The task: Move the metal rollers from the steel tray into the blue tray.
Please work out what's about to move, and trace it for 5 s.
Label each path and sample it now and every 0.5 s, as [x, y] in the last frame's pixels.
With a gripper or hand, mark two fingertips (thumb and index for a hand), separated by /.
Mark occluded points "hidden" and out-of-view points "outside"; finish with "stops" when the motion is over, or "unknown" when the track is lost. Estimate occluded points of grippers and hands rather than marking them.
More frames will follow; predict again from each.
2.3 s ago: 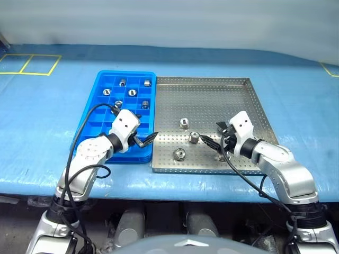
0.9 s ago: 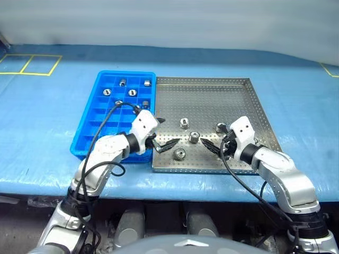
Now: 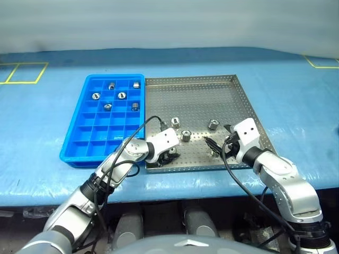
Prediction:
metal roller: [172, 151] [132, 130] [103, 117] hidden [101, 115] [94, 118] [91, 119] [90, 120] [91, 120] [82, 124] [74, 128]
metal roller: [175, 123] [183, 123] [188, 124] [190, 124] [187, 124] [183, 122] hidden hidden hidden hidden hidden
metal roller: [186, 136] [192, 137] [198, 138] [199, 139] [197, 138] [192, 137] [189, 137] [187, 137] [188, 138] [182, 137] [176, 137]
metal roller: [213, 125] hidden hidden [228, 130] hidden [219, 126] [216, 126] [215, 126] [216, 126] [210, 124] [204, 123]
metal roller: [216, 152] [222, 155] [227, 158] [228, 159] hidden [222, 154] [219, 154] [217, 153] [218, 153] [212, 150] [206, 147]
metal roller: hidden hidden [257, 146] [258, 147] [255, 145] [248, 141] [246, 140] [245, 139] [246, 139] [239, 136] [231, 132]
left gripper: [172, 145]/[180, 155] [129, 127]/[138, 130] [97, 112]/[108, 111] [86, 110]/[111, 105] [163, 99]/[185, 111] [177, 113]/[190, 122] [176, 116]/[188, 124] [174, 115]/[188, 123] [177, 113]/[193, 123] [186, 115]/[201, 125] [194, 117]/[210, 127]
right gripper: [203, 137]/[224, 125] [190, 139]/[207, 126] [181, 141]/[196, 126] [180, 141]/[194, 127] [186, 142]/[202, 128] [190, 144]/[207, 131] [190, 143]/[207, 130] [191, 143]/[209, 130] [193, 144]/[212, 132] [197, 147]/[217, 136] [202, 151]/[221, 141]
human hand on the right: outside outside outside [324, 186]/[326, 179] [269, 112]/[269, 107] [182, 120]/[182, 113] [205, 125]/[202, 120] [227, 124]/[222, 121] [251, 113]/[249, 111] [265, 122]/[264, 118] [280, 132]/[279, 126]

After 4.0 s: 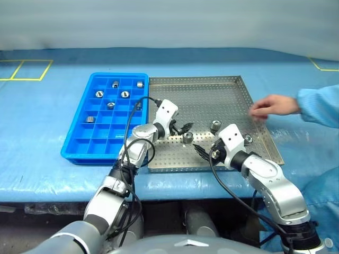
metal roller: [91, 120] [82, 124] [74, 128] [69, 131] [79, 125] [82, 123] [84, 122] [91, 119] [98, 116] [99, 115] [93, 118]
metal roller: hidden hidden hidden [210, 127] [217, 130] [220, 131] hidden hidden hidden hidden hidden
metal roller: [188, 138] [182, 137] [176, 137] [172, 136] [178, 136] [179, 127] [172, 110] hidden hidden [87, 142] [83, 145]
metal roller: [216, 126] [210, 124] [204, 123] [201, 122] [209, 124] [211, 125] [211, 125] hidden hidden hidden [178, 125]
metal roller: [218, 153] [212, 150] [206, 147] [204, 146] [211, 148] [213, 149] [215, 150] [220, 153] [224, 156] [225, 157] [222, 153]
metal roller: [246, 139] [239, 136] [231, 132] [227, 130] hidden hidden [241, 136] [247, 140] [253, 144] [254, 144] [249, 141]
left gripper: [177, 113]/[193, 123] [186, 115]/[201, 125] [194, 117]/[210, 127] [192, 119]/[208, 128] [175, 126]/[189, 135] [175, 122]/[185, 130] [156, 109]/[169, 114] [127, 116]/[144, 119] [98, 124]/[118, 124] [124, 119]/[144, 125] [159, 116]/[176, 127]
right gripper: [193, 144]/[212, 132] [197, 147]/[217, 136] [202, 151]/[221, 141] [205, 152]/[224, 142] [203, 148]/[222, 138] [201, 145]/[219, 135] [193, 139]/[210, 129] [188, 137]/[205, 126] [182, 136]/[200, 123] [187, 136]/[205, 124] [199, 140]/[217, 131]
human hand on the right: [251, 113]/[249, 111] [265, 122]/[264, 118] [280, 132]/[279, 126] [294, 141]/[293, 134] [303, 148]/[302, 142] [306, 151]/[305, 144] [305, 151]/[305, 144] outside outside [245, 106]/[246, 101] [210, 114]/[203, 106]

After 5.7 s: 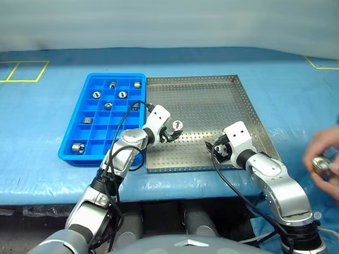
metal roller: [87, 120] [87, 120] [87, 121] [85, 121] [91, 119] hidden hidden [96, 117] hidden hidden [103, 113]
metal roller: [321, 165] [251, 136] [208, 117] [203, 117] [208, 119] [214, 120] [216, 121] [220, 121] [178, 110] [151, 109] [132, 114]
metal roller: [78, 148] [78, 148] [77, 148] [76, 149] [81, 146] hidden hidden [85, 143] hidden hidden hidden
metal roller: [177, 126] [178, 126] [178, 126] [175, 125] [120, 114] [110, 122] [107, 126] [105, 130] hidden hidden [112, 127]
metal roller: [219, 149] [219, 149] [218, 149] [216, 149] hidden hidden hidden [224, 155] [221, 155] [226, 156] [229, 157]
metal roller: hidden hidden [244, 138] [242, 137] [246, 140] hidden hidden hidden [250, 142] [255, 146] [258, 148]
left gripper: [169, 119]/[183, 131] [172, 119]/[184, 127] [176, 122]/[188, 131] [173, 121]/[183, 126] [114, 112]/[127, 113] [121, 116]/[135, 121] [140, 117]/[156, 127] [153, 119]/[172, 133] [103, 109]/[125, 112] [102, 117]/[125, 122] [103, 122]/[126, 128]
right gripper: [205, 141]/[222, 133] [203, 140]/[221, 132] [201, 140]/[219, 131] [200, 140]/[218, 132] [187, 144]/[204, 132] [193, 136]/[209, 125] [203, 128]/[217, 118] [213, 121]/[225, 114] [169, 111]/[182, 104] [144, 111]/[156, 103] [127, 112]/[140, 99]
human hand on the right: [322, 158]/[309, 168] [287, 135]/[283, 136] [315, 165]/[318, 158] [317, 173]/[319, 162] [321, 178]/[324, 168] [326, 183]/[328, 172] [326, 183]/[328, 172] [326, 184]/[329, 173] [313, 173]/[315, 164] [226, 110]/[226, 110] [176, 72]/[176, 77]

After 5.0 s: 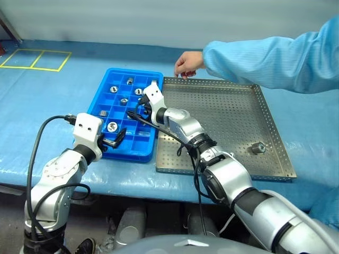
metal roller: [103, 113] hidden [93, 117] [92, 118] [91, 118] hidden hidden hidden [93, 117] [92, 117] [99, 115]
metal roller: [132, 114] [133, 114] hidden [178, 124] hidden hidden hidden hidden [189, 133] [189, 129] [149, 104]
metal roller: hidden [91, 139] [82, 144] [82, 144] hidden hidden hidden hidden [83, 144] [82, 144] hidden
metal roller: [112, 127] hidden [103, 130] [103, 131] hidden hidden hidden [117, 125] [103, 130] [102, 131] [108, 128]
metal roller: [229, 157] hidden [221, 154] [218, 149] [198, 132] [167, 127] [147, 135] [127, 143] hidden hidden [119, 146]
metal roller: [258, 148] [257, 148] [249, 141] [248, 141] [248, 141] [251, 144] [258, 148] [264, 152] [249, 142] [248, 141] [254, 146]
left gripper: [103, 122]/[126, 128] [125, 118]/[146, 128] [143, 117]/[161, 128] [141, 118]/[160, 129] [124, 115]/[144, 125] [109, 113]/[131, 122] [113, 115]/[135, 124] [118, 117]/[140, 126] [147, 121]/[165, 133] [142, 123]/[161, 135] [101, 120]/[123, 125]
right gripper: [127, 112]/[140, 99] [158, 118]/[174, 109] [196, 132]/[211, 125] [205, 144]/[219, 136] [185, 127]/[199, 121] [161, 117]/[175, 111] [158, 117]/[173, 109] [155, 117]/[172, 108] [179, 134]/[193, 126] [183, 133]/[194, 124] [143, 108]/[155, 99]
human hand on the right: [176, 72]/[176, 77] [131, 84]/[128, 85] [133, 113]/[127, 109] [199, 132]/[193, 125] [291, 162]/[292, 152] [335, 175]/[334, 168] outside outside outside outside outside

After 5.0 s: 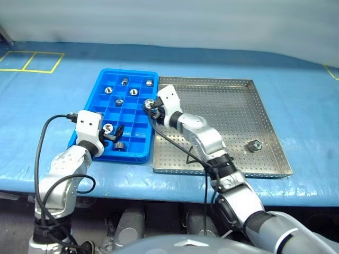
metal roller: [99, 115] [106, 112] [105, 113] [99, 115] [94, 117] [94, 117] [94, 117] [93, 117] hidden hidden hidden
metal roller: [149, 104] [137, 106] [138, 113] hidden [122, 116] [122, 116] [122, 116] [121, 116] [122, 116] [123, 116] [125, 115]
metal roller: [108, 128] [115, 125] [114, 126] [108, 128] [104, 130] [104, 130] [104, 130] [103, 131] [104, 130] [105, 129] [106, 129]
metal roller: [119, 146] [126, 143] [127, 143] hidden hidden hidden hidden hidden hidden hidden [118, 147]
metal roller: [254, 146] [262, 151] [261, 150] [257, 147] hidden hidden hidden hidden hidden hidden [154, 121]
left gripper: [101, 120]/[123, 125] [103, 123]/[126, 128] [125, 119]/[147, 126] [152, 116]/[172, 127] [159, 117]/[177, 131] [157, 117]/[175, 130] [157, 117]/[175, 131] [157, 118]/[175, 131] [145, 118]/[164, 130] [126, 116]/[146, 128] [106, 115]/[127, 125]
right gripper: [143, 108]/[155, 99] [131, 110]/[142, 101] [159, 108]/[174, 100] [209, 121]/[225, 116] [234, 129]/[253, 127] [239, 131]/[256, 130] [240, 129]/[256, 128] [244, 137]/[258, 136] [222, 134]/[235, 133] [185, 125]/[198, 123] [148, 117]/[161, 113]

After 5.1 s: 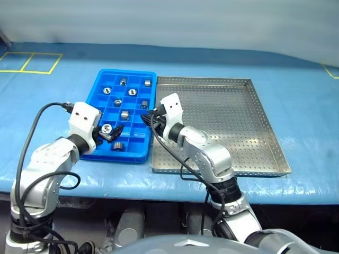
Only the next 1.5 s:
left gripper: [102, 114]/[123, 125] [117, 115]/[137, 126] [138, 111]/[157, 125] [151, 111]/[169, 126]
right gripper: [140, 115]/[153, 111] [161, 119]/[174, 114] [192, 126]/[206, 119] [202, 133]/[219, 122]

